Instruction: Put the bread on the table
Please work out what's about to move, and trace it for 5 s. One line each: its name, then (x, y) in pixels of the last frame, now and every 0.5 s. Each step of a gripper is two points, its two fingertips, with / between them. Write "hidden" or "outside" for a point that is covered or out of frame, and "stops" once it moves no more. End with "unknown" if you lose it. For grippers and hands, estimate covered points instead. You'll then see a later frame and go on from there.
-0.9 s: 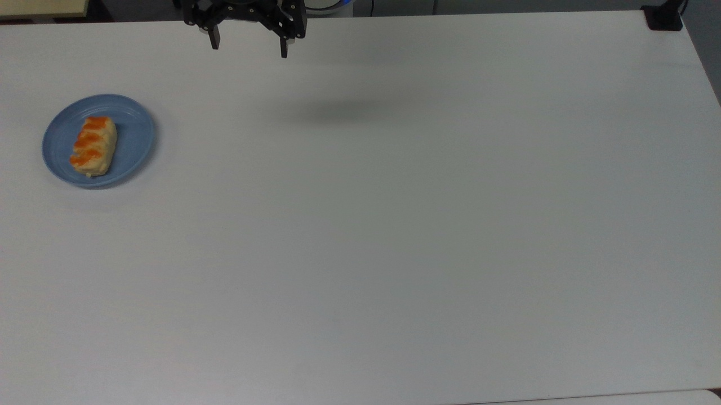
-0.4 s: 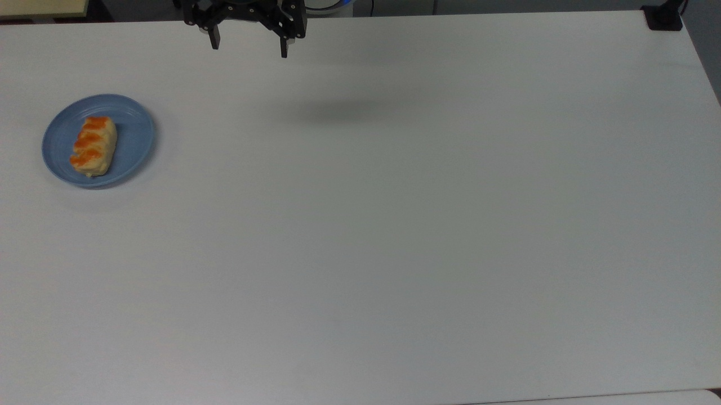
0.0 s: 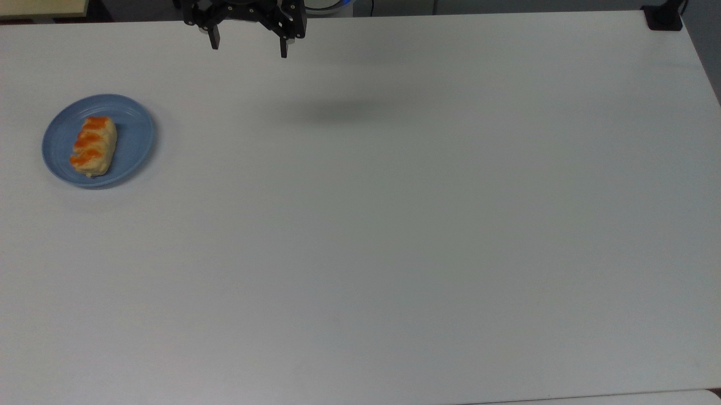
golden bread roll: (95, 146) (95, 146) (95, 146) (95, 146) (95, 146) (95, 146) (95, 146) (101, 151) (149, 156) (258, 184) (306, 199)
black robot gripper: (215, 48)/(284, 56) (160, 60)/(227, 65) (98, 108)/(157, 115) (70, 140)/(124, 146) (74, 147)/(124, 154) (68, 144)/(119, 152) (74, 143)/(122, 151) (90, 144)/(123, 155) (134, 147)/(170, 157) (241, 180)/(277, 184) (284, 195)/(331, 196)

